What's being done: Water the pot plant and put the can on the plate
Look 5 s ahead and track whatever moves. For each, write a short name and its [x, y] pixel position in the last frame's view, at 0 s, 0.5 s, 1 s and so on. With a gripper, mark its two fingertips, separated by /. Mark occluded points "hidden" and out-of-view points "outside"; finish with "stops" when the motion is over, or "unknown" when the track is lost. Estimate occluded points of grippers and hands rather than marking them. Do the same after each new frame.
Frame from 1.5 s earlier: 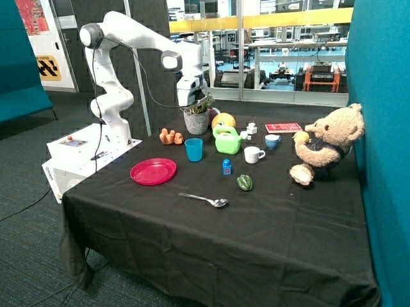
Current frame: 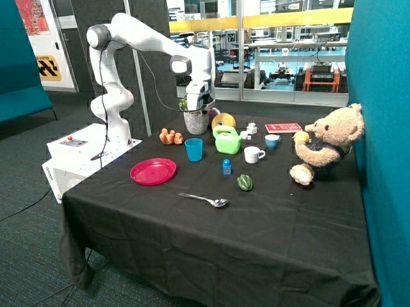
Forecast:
gripper: [202, 118]/[205, 115] [205, 118]/[207, 116] [209, 120]/[211, 118] [213, 121]/[216, 119] [215, 122]/[218, 120] [216, 126]/[219, 123] [218, 127]/[221, 124] [219, 128]/[222, 125] [219, 130]/[221, 127] stops

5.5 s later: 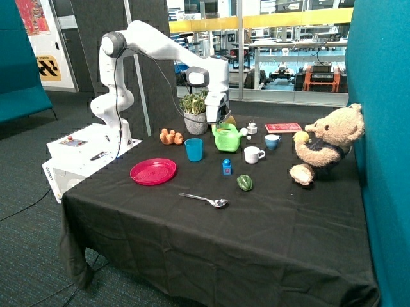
green watering can: [228, 138] [226, 131] [224, 127] [221, 124] [217, 120] [209, 114] [202, 114] [196, 113] [189, 112] [184, 110] [180, 108]
gripper: [219, 128]/[220, 126] [217, 121]/[218, 120] [215, 118]/[215, 117] [212, 115]/[212, 114] [209, 111]/[208, 110] [203, 106]/[201, 105] [196, 104]/[194, 103] [188, 105]/[186, 104] [182, 104]/[180, 103] [177, 102]/[175, 101] [173, 100]/[171, 100]

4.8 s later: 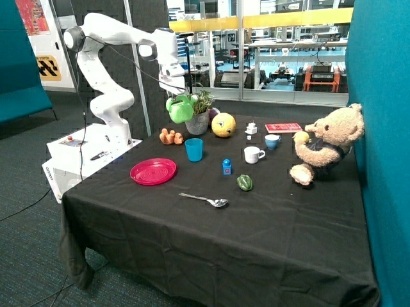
green watering can: [181, 109] [179, 106] [179, 104] [181, 104] [183, 104] [184, 107] [185, 111] [184, 117] [183, 123] [179, 125] [175, 128]
gripper: [174, 101]/[172, 101] [173, 98]/[171, 98] [173, 97]/[171, 96] [174, 96]/[172, 95] [175, 96]/[174, 95] [177, 98]/[176, 97] [175, 102]/[175, 101] [173, 107]/[173, 106] [172, 113]/[173, 112] [169, 114]/[170, 113] [164, 117]/[166, 116]

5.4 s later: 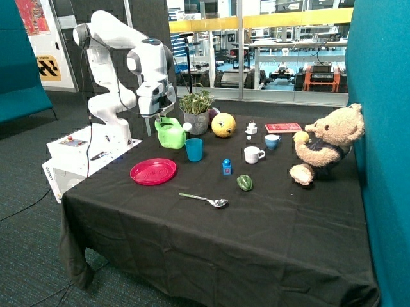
green watering can: [172, 133] [168, 139] [165, 145] [162, 149] [160, 151] [157, 153] [156, 155] [158, 155] stops
gripper: [160, 122]/[162, 121] [157, 128]/[159, 126] [154, 133]/[156, 132] [151, 137]/[153, 136] [147, 140]/[149, 138] [143, 143]/[146, 141] [145, 144]/[148, 142] [147, 144]/[150, 143] [144, 147]/[153, 141] [144, 147]/[153, 141] [145, 143]/[154, 136]

